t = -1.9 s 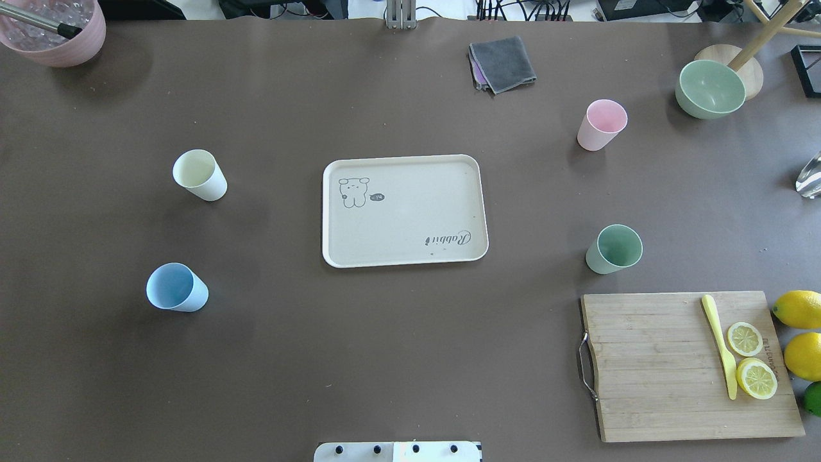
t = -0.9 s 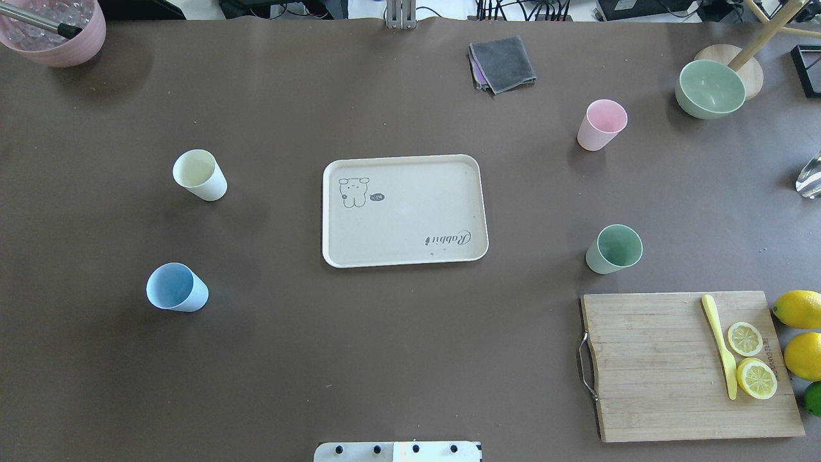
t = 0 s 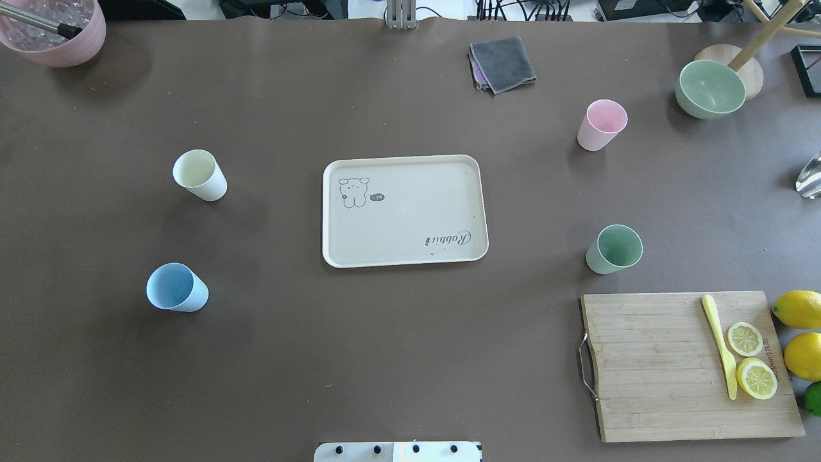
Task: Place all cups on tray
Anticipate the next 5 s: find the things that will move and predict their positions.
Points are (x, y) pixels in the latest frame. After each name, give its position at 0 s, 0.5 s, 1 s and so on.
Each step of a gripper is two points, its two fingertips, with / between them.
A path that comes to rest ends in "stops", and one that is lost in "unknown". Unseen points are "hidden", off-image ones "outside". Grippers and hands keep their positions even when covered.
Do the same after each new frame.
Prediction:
blue cup: (177, 287) (177, 287) (177, 287) (177, 287) (177, 287) (177, 287) (177, 287) (178, 287) (183, 284) (208, 261) (263, 242)
robot's left gripper: outside outside (5, 124)/(51, 127) (65, 193)/(111, 190) (107, 250)/(153, 250) (132, 281)/(178, 282) (139, 287)/(174, 288) (145, 286)/(173, 287) (162, 286)/(163, 286) (191, 261)/(192, 261) (289, 227)/(290, 227)
robot's right gripper: outside outside (816, 153)/outside (789, 153)/outside (741, 143)/(788, 141) (723, 131)/(770, 131) (723, 129)/(770, 130) (723, 129)/(770, 130) (723, 129)/(770, 130) (721, 129)/(769, 130) (682, 141)/(729, 144)

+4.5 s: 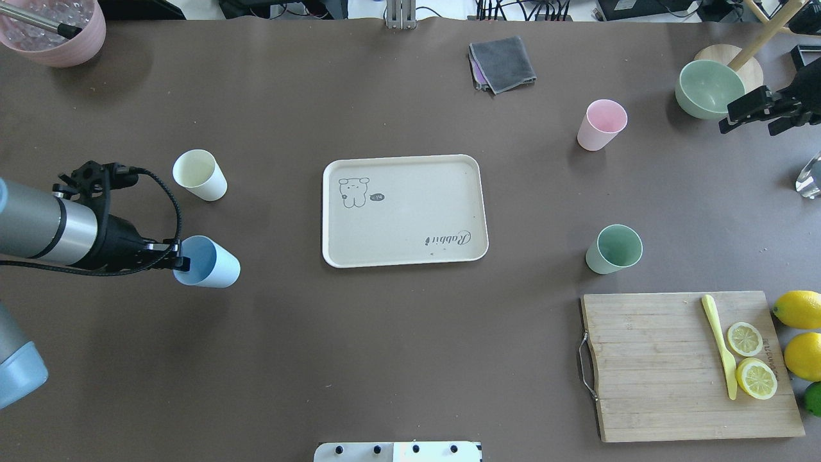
blue cup: (205, 262) (261, 243) (316, 224) (356, 214) (360, 224) stops
green cup: (614, 249) (614, 249) (614, 249) (614, 249) (614, 249) (614, 249) (614, 249) (614, 249) (607, 244) (572, 217) (526, 201)
robot's left gripper: (187, 264)/(188, 263) (285, 227)/(287, 226) (333, 223)/(335, 223) (334, 213)/(335, 213) (339, 227)/(342, 226) (329, 221)/(360, 215) (323, 214)/(364, 207) (318, 211)/(366, 203) (317, 207)/(365, 199) (304, 193)/(352, 186) (206, 135)/(255, 137)
robot's right gripper: (722, 129)/(769, 130) (684, 139)/(732, 142) (637, 172)/(684, 174) (615, 192)/(662, 195) (609, 200)/(657, 203) (615, 223)/(663, 225) (621, 244)/(669, 245) (611, 252)/(656, 251) (613, 247)/(626, 247) (594, 220)/(595, 220) (525, 192)/(526, 192)

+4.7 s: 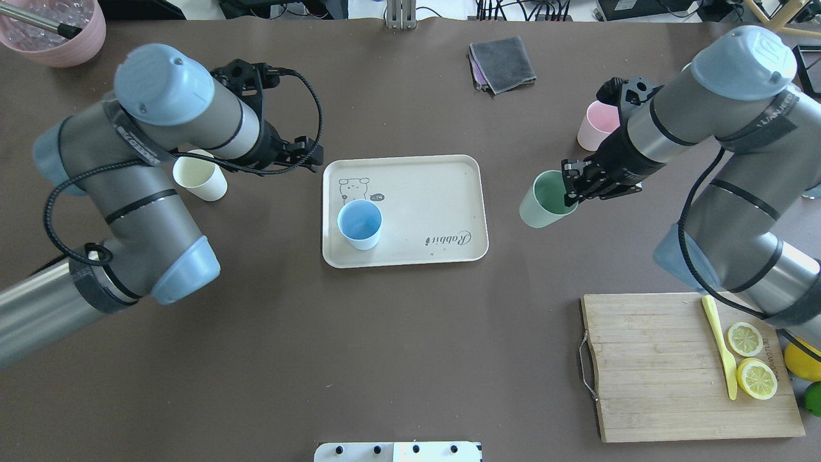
green cup: (549, 199) (503, 204) (458, 208) stops
cream cup: (200, 175) (200, 175) (200, 175) (200, 175) (200, 175) (200, 175) (207, 172) (229, 165) (293, 144) (350, 162) (363, 173)
robot's left gripper: (264, 169)/(313, 166) (152, 108)/(200, 114) (111, 102)/(158, 110) (114, 111)/(160, 118) (142, 135)/(186, 139) (147, 159)/(189, 163) (169, 182)/(201, 184) (213, 170)/(214, 170) (277, 146)/(279, 146) (331, 168)/(333, 167) (344, 176)/(346, 176)
robot's right gripper: (565, 204)/(566, 204) (492, 193)/(493, 193) (468, 212)/(470, 213) (466, 213)/(473, 214) (461, 176)/(504, 188) (495, 133)/(544, 150) (552, 105)/(601, 119) (614, 80)/(664, 91) (654, 84)/(703, 90) (652, 104)/(698, 109) (648, 105)/(694, 109)

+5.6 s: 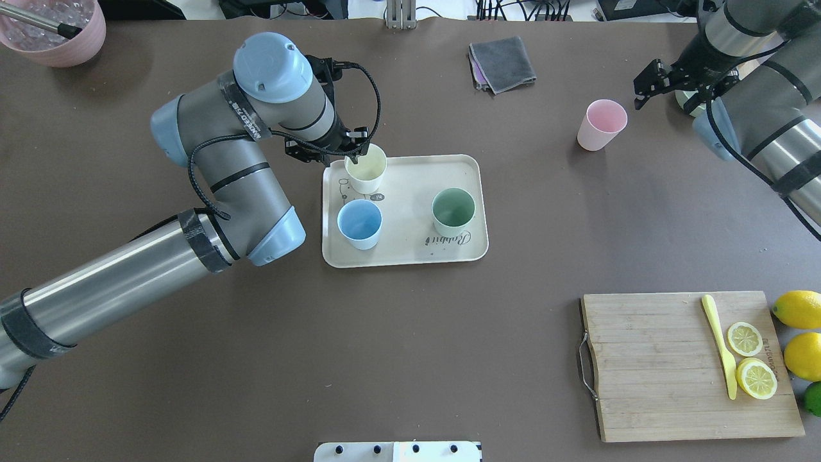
pink cup: (602, 124) (602, 124) (602, 124) (601, 124) (597, 124) (552, 105) (481, 126) (454, 143) (442, 155) (431, 167) (431, 167)
robot's left gripper: (332, 161)/(350, 159) (283, 117)/(331, 112) (245, 90)/(294, 89) (232, 86)/(281, 86) (231, 87)/(280, 86) (213, 82)/(262, 82) (148, 70)/(196, 76) (125, 63)/(174, 69) (115, 68)/(163, 74) (92, 69)/(138, 77) (20, 93)/(65, 100)
robot's right gripper: (638, 106)/(685, 109) (628, 111)/(674, 114) (616, 117)/(661, 118) (609, 132)/(646, 132) (611, 126)/(617, 126) (571, 106)/(572, 106) (494, 132)/(495, 132) (449, 166)/(451, 166) (444, 152)/(471, 159) (520, 123)/(568, 131) (672, 130)/(722, 129)

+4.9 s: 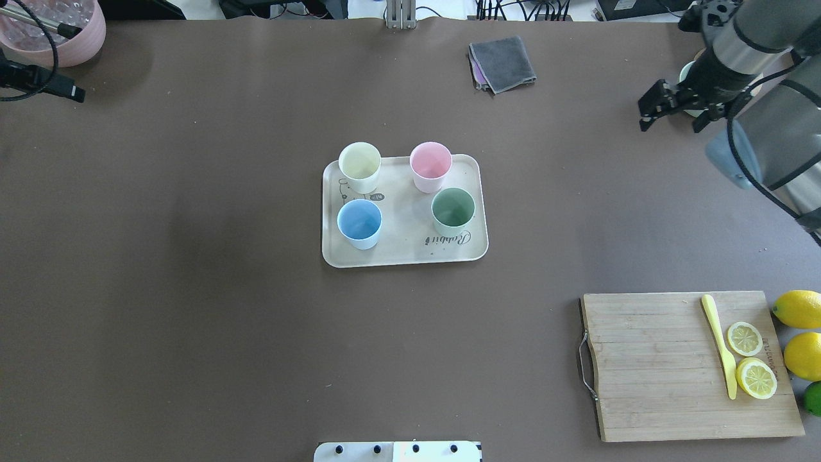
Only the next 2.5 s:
robot's left gripper: (36, 88)/(81, 96) outside outside outside outside outside
robot's right gripper: (640, 128)/(690, 129) (766, 146)/(816, 140) outside outside outside outside

